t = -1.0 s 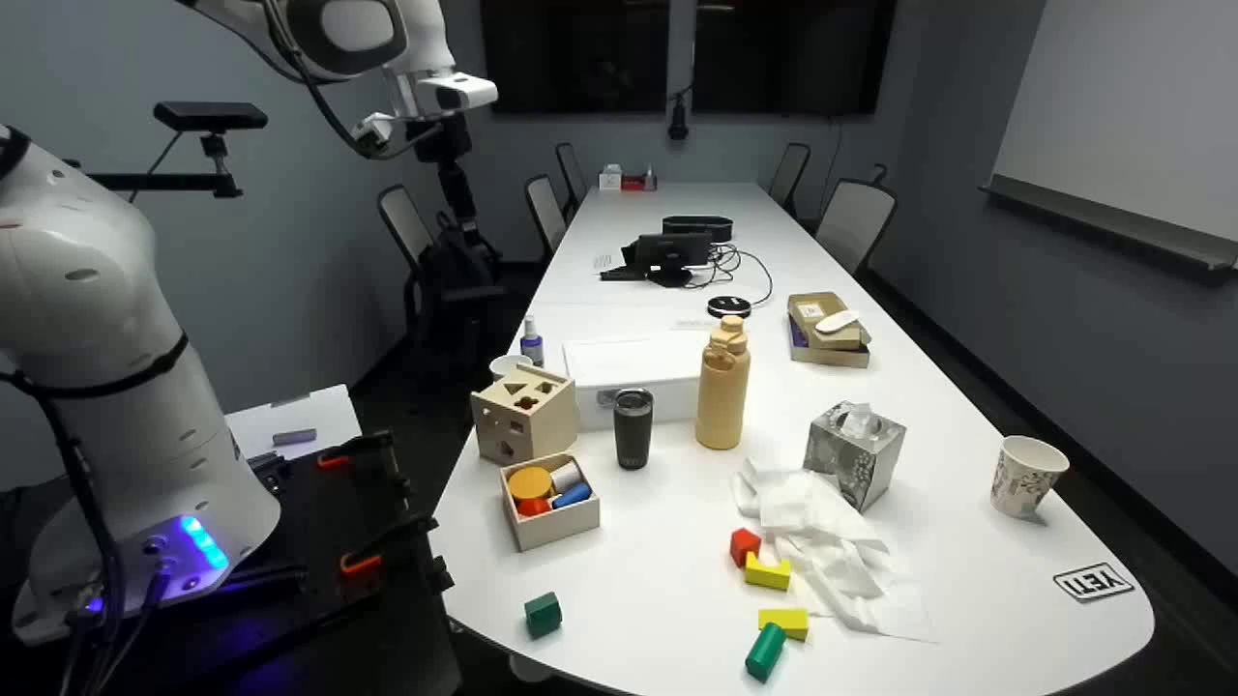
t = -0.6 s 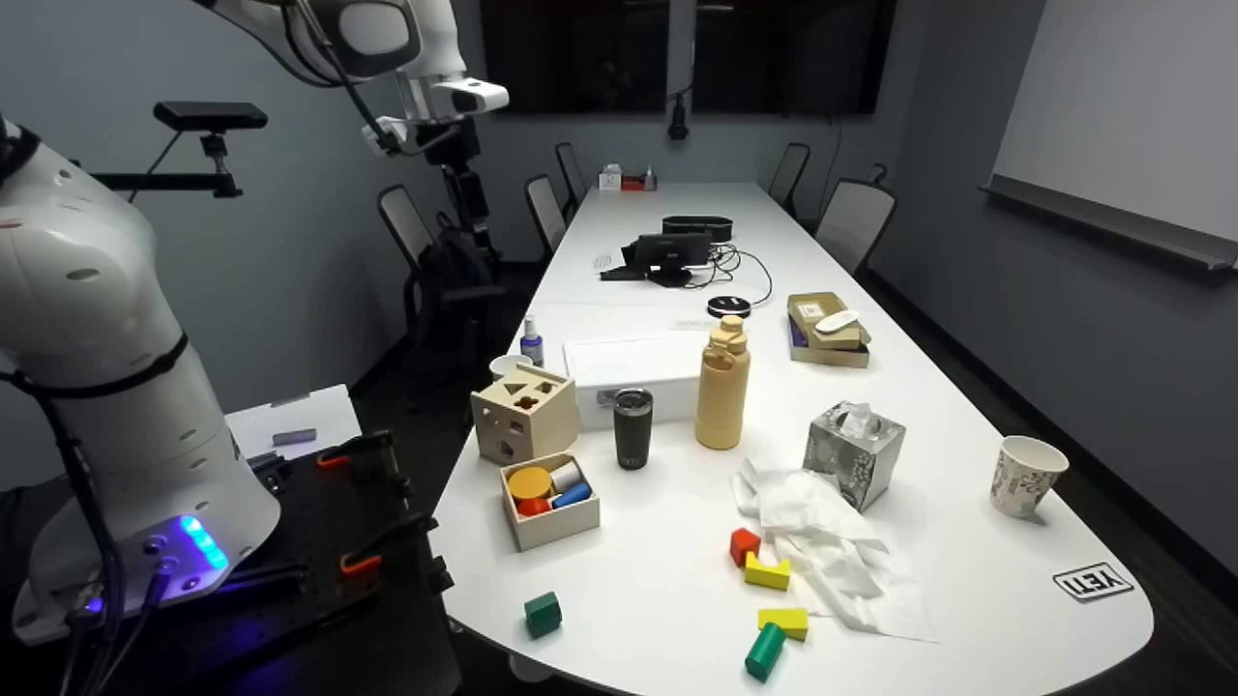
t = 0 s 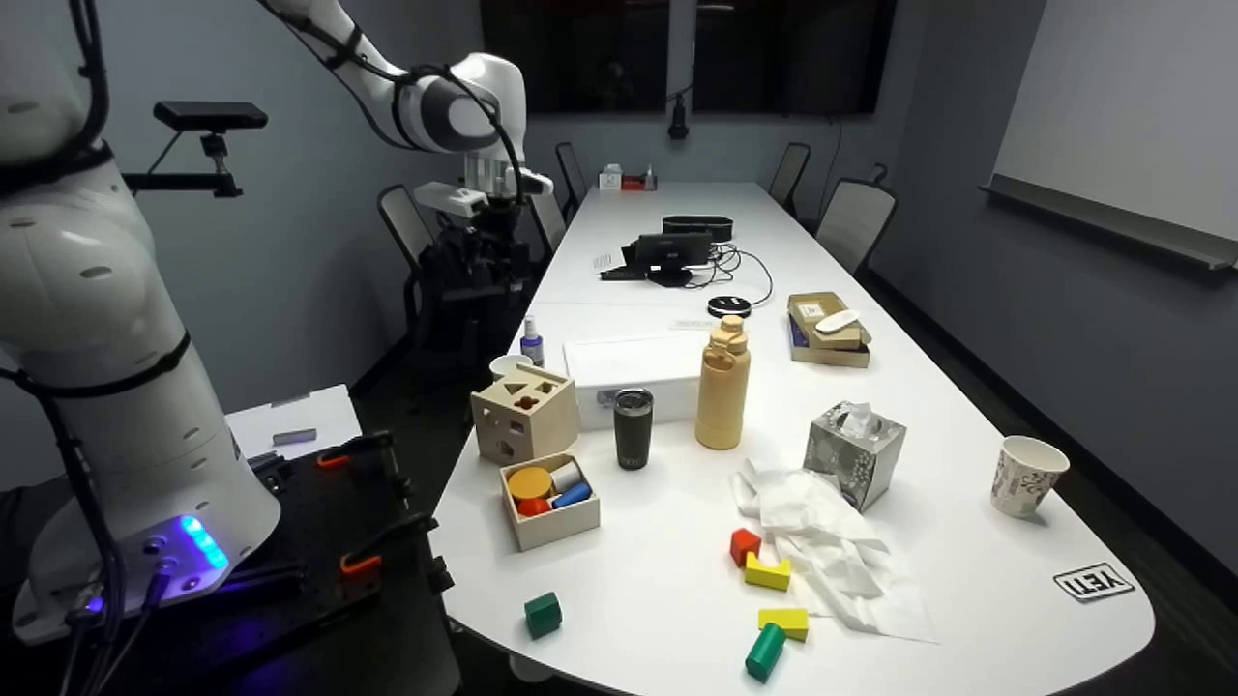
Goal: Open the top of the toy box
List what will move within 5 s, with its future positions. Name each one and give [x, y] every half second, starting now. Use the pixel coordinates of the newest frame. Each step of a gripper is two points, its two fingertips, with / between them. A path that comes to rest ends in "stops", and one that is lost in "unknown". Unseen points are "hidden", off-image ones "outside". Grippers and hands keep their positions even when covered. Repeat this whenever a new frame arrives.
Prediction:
gripper: [513, 302]/[481, 289] [520, 343]/[483, 332] [513, 359]/[475, 348] [503, 377]/[464, 366] [502, 381]/[463, 370] [504, 386]/[465, 374] [506, 386]/[467, 374] [504, 384]/[465, 373] [502, 382]/[462, 371] [499, 380]/[459, 369] [493, 377]/[452, 367]

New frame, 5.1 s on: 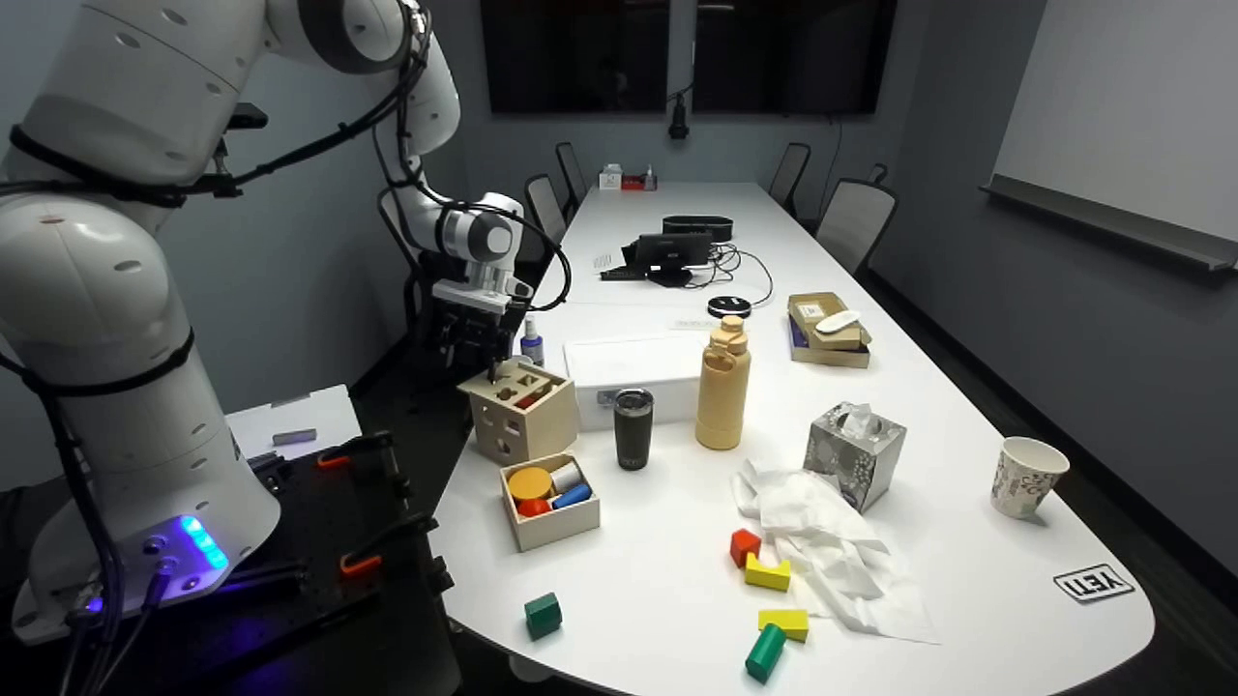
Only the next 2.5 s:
gripper: [490, 376]/[450, 366] [482, 373]/[441, 361] [474, 369]/[433, 357] [478, 364]/[437, 352] [496, 343]/[455, 334] [507, 315]/[466, 307]

